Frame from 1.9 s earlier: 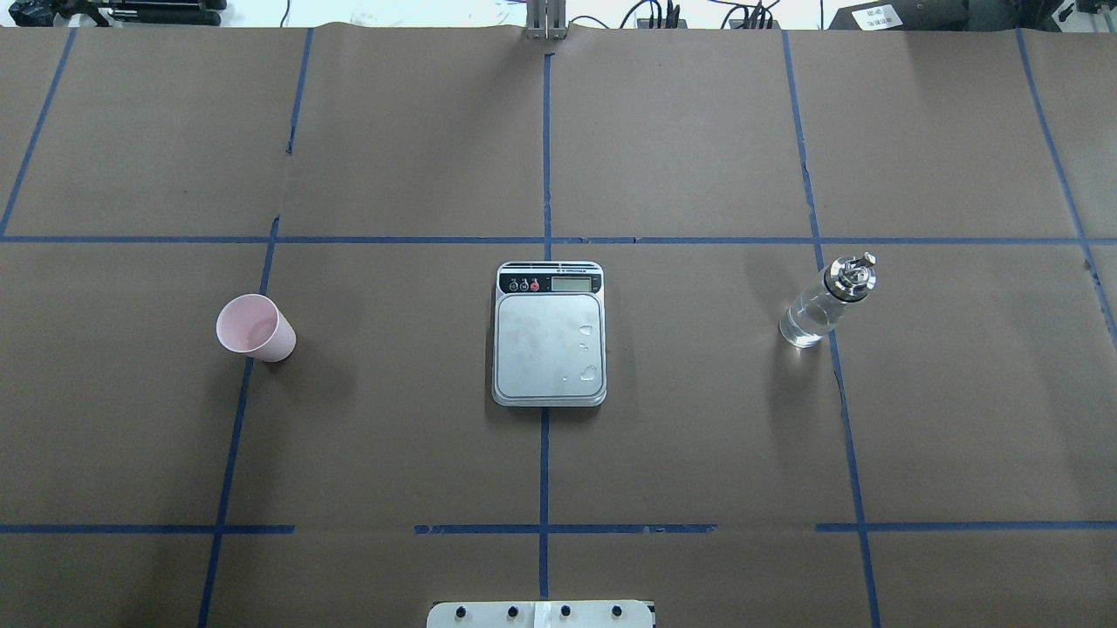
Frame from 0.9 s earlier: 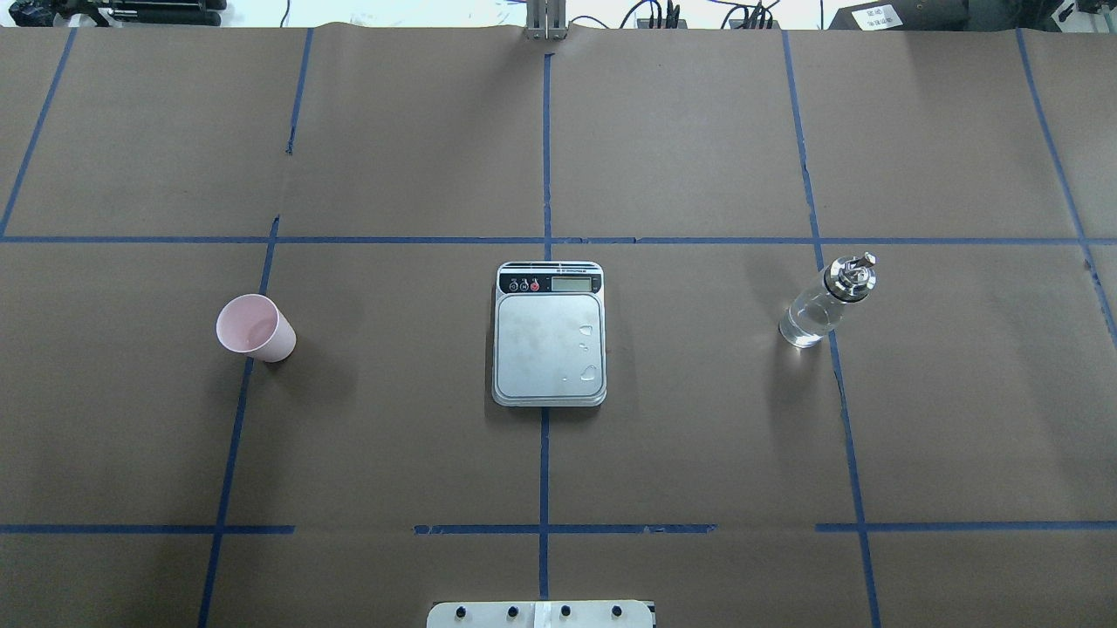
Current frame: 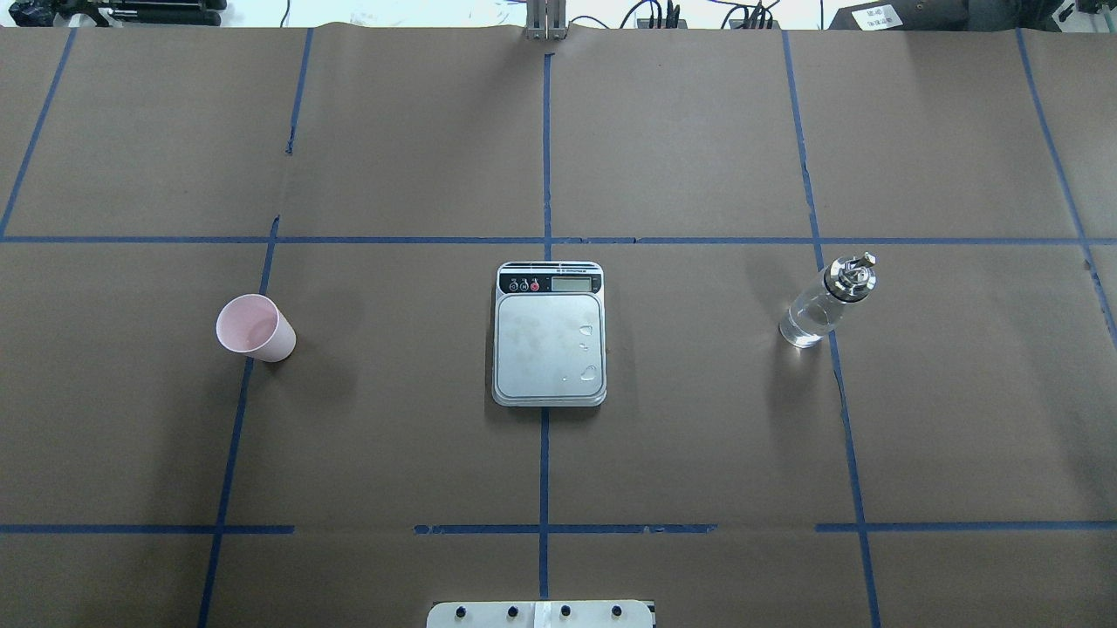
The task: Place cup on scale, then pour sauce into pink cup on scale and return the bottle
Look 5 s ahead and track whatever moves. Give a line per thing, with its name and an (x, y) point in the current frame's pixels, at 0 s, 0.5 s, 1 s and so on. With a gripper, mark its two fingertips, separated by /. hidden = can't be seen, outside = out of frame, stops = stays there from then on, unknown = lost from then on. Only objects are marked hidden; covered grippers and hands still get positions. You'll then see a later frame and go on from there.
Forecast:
pink cup: (257, 328) (257, 328) (257, 328) (257, 328) (260, 329) (262, 329) (270, 331) (328, 308) (450, 304) (530, 319) (546, 326)
robot's left gripper: outside outside (98, 242)/(157, 250) (184, 285)/(240, 285) (201, 306)/(254, 307) (210, 317)/(245, 318) (242, 327)/(244, 328) (291, 306)/(293, 307) (435, 296)/(437, 295) (500, 312)/(502, 311) (519, 322)/(523, 321)

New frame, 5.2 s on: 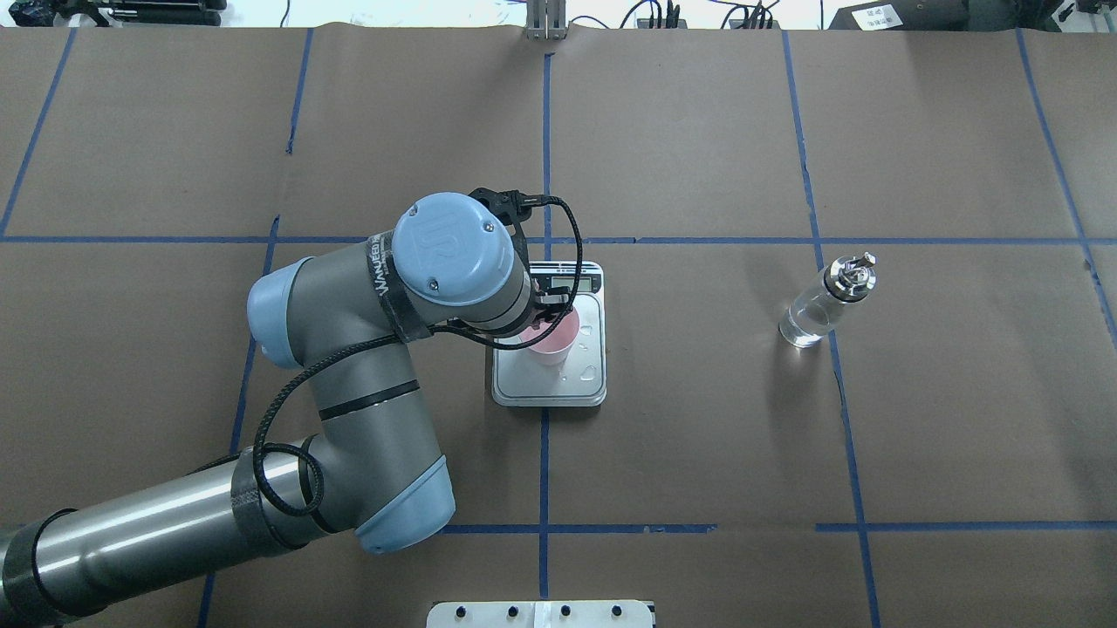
robot's left gripper: (514, 322)/(531, 320) (464, 310)/(538, 307) (252, 216)/(329, 241) outside outside outside outside stops
robot's right gripper: outside outside outside (1090, 199)/outside (966, 259)/(1034, 262) (894, 347)/(967, 345) (844, 378)/(913, 373) (827, 367)/(892, 361) (804, 347)/(868, 342) (797, 338)/(861, 332) (803, 325)/(868, 319)

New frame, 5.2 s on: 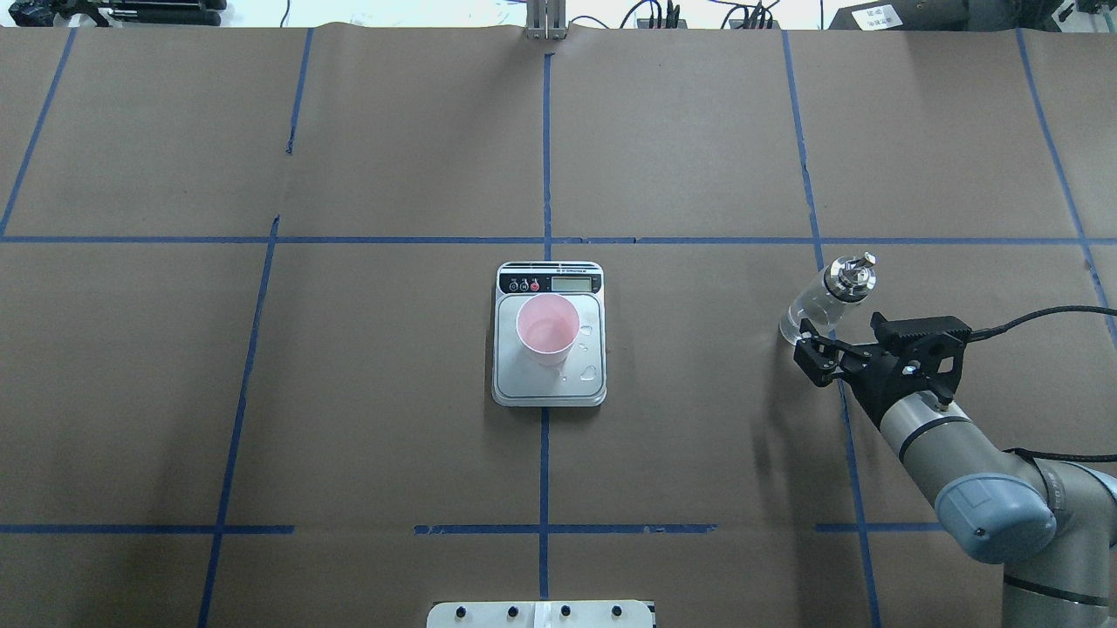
clear glass bottle with metal spout: (827, 302) (827, 302) (827, 302) (829, 300) (831, 289) (831, 281) (828, 272) (803, 261) (728, 244) (700, 249) (682, 253)
robot's right gripper: (804, 322)/(869, 316) (805, 316)/(871, 309) (791, 308)/(857, 302) (791, 298)/(851, 292) (794, 286)/(839, 278) (801, 272)/(847, 260) (790, 270)/(836, 256) (774, 265)/(821, 246) (703, 246)/(747, 219) (672, 253)/(699, 219) (675, 255)/(690, 223)

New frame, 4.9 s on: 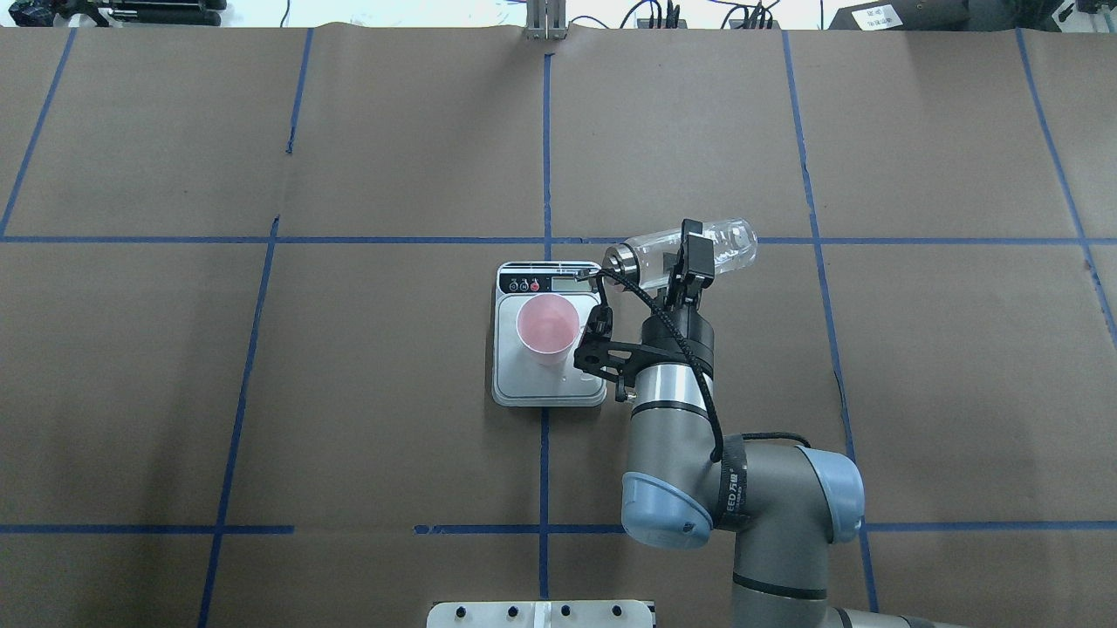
clear glass bottle with metal spout: (681, 255) (685, 249) (686, 244) (683, 243) (682, 242) (682, 242) (681, 242) (666, 249) (651, 255) (674, 255) (729, 268)
robot's right gripper: (674, 255)/(690, 223) (683, 249)/(690, 218) (688, 243)/(687, 215) (686, 241)/(683, 213) (686, 241)/(683, 213) (686, 241)/(683, 213) (682, 242)/(681, 213) (659, 249)/(676, 217) (637, 251)/(672, 220) (643, 252)/(690, 224) (704, 271)/(756, 250)

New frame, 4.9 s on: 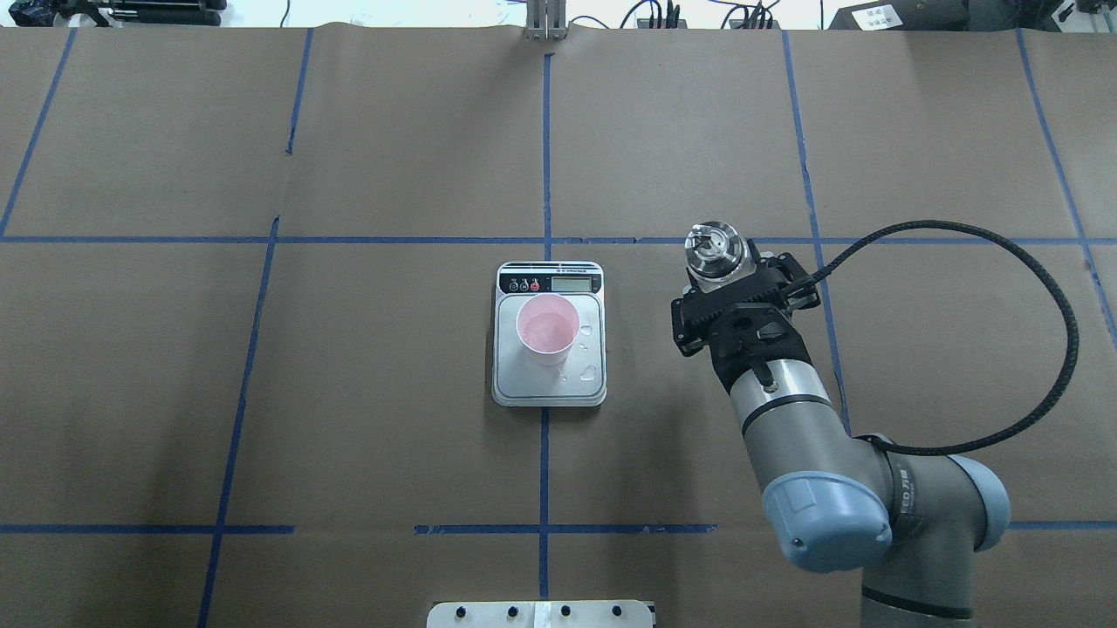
clear glass bottle with metal spout: (721, 267) (757, 273) (816, 288) (825, 294) (831, 299) (833, 304) (834, 307) (841, 316) stops
robot's right gripper: (692, 268)/(744, 245) (725, 280)/(777, 265) (777, 294)/(827, 289) (796, 299)/(844, 298) (797, 301)/(845, 300) (799, 304)/(846, 302) (801, 306)/(849, 304) (796, 309)/(864, 307) (795, 324)/(862, 321) (793, 358)/(859, 352) (832, 381)/(898, 373)

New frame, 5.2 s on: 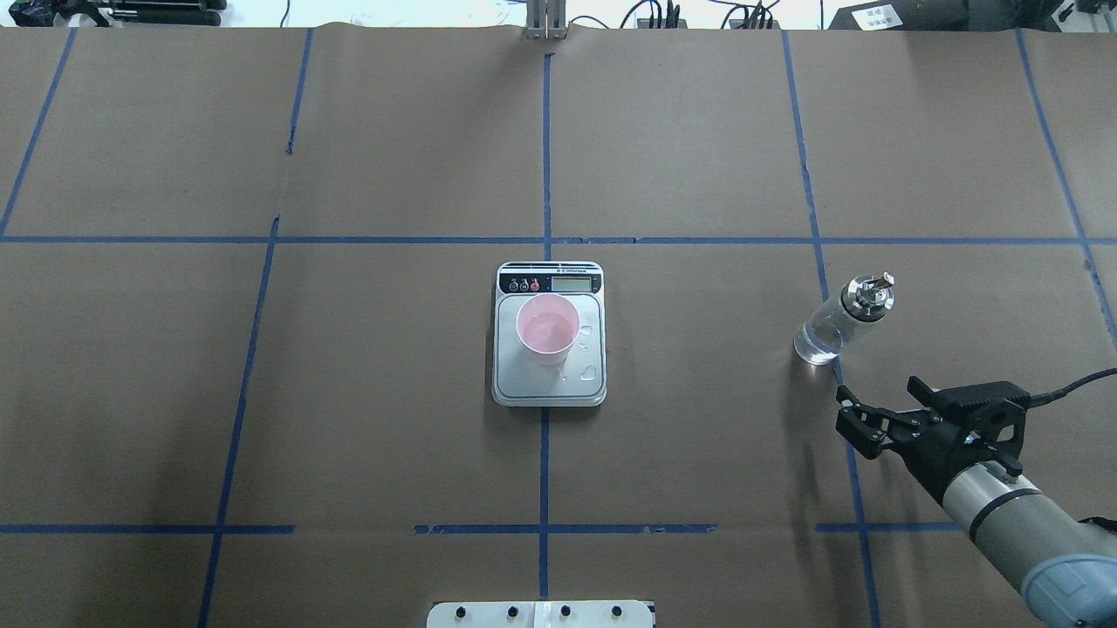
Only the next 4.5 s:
robot's right gripper: (842, 389)/(907, 381) (889, 403)/(952, 387) (998, 343)/(1061, 324) outside outside outside outside outside outside outside

